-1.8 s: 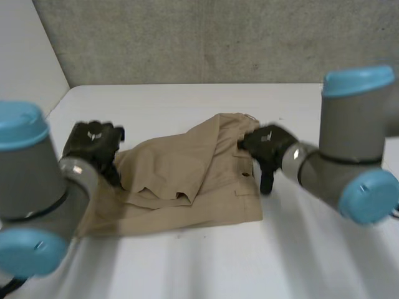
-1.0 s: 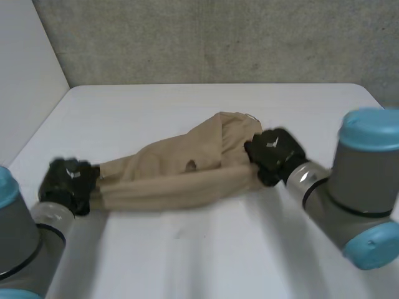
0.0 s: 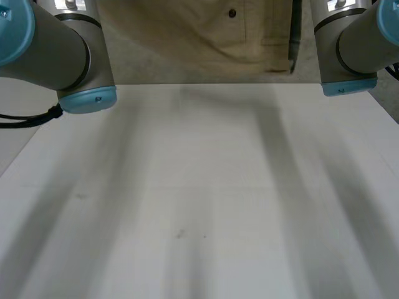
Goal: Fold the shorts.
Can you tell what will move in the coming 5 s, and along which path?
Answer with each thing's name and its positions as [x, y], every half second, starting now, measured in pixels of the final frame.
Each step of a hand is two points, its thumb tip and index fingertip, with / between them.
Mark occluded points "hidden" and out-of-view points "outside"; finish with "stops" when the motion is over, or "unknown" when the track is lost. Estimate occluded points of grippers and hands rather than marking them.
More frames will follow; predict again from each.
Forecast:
khaki shorts: [209, 25] [211, 86] [213, 147] [214, 196] [211, 194] [207, 193] [206, 192] [207, 185] [208, 177] [206, 154] [200, 105]
left robot hand: outside outside outside [145, 156]/[156, 115] [139, 156]/[147, 126] [130, 160]/[137, 134] [115, 180]/[126, 137] [122, 203]/[135, 160] [129, 225]/[145, 182] [127, 206]/[143, 168] [111, 123]/[123, 98]
right robot hand: outside outside outside [309, 228]/[278, 173] [314, 237]/[284, 180] [316, 242]/[287, 188] [305, 234]/[281, 195] [305, 220]/[281, 185] [305, 206]/[282, 175] [302, 171]/[282, 145] [297, 107]/[281, 84]

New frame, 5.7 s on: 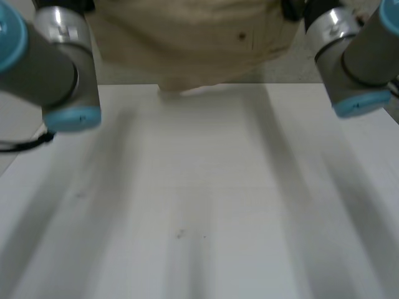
khaki shorts: [192, 36] [199, 137] [207, 193] [207, 205] [205, 203] [203, 203] [201, 204] [199, 201] [199, 199] [199, 197] [203, 195]
left robot hand: [89, 7]/[97, 0] [108, 190]/[121, 158] [99, 266]/[128, 216] [142, 184]/[166, 147] [151, 161]/[165, 137] [147, 158]/[161, 133] [145, 153]/[161, 122] [127, 169]/[137, 147] [112, 173]/[123, 129] [104, 292]/[127, 234] [124, 263]/[143, 224]
right robot hand: [289, 16]/[281, 0] [284, 161]/[264, 138] [307, 254]/[272, 223] [308, 265]/[271, 232] [306, 263]/[271, 230] [306, 264]/[271, 230] [307, 265]/[271, 231] [309, 262]/[274, 229] [304, 245]/[276, 211] [300, 235]/[276, 201] [300, 235]/[277, 201]

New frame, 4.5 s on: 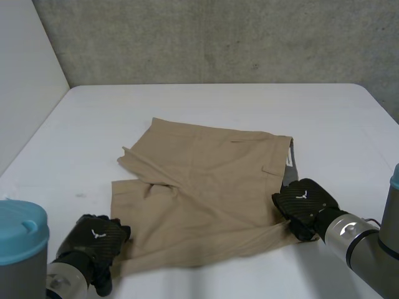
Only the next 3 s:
khaki shorts: [199, 197] [203, 195] [204, 195] [203, 188] [215, 181] [232, 174] [244, 168]
left robot hand: [104, 292]/[127, 234] [124, 263]/[143, 224] [124, 237]/[140, 198] [118, 218]/[131, 179] [134, 188]/[146, 152] [155, 156]/[166, 124] [173, 130]/[182, 102]
right robot hand: [300, 235]/[276, 201] [300, 235]/[277, 201] [306, 254]/[277, 204] [306, 241]/[279, 202] [311, 209]/[289, 171] [317, 173]/[300, 133] [322, 144]/[310, 102]

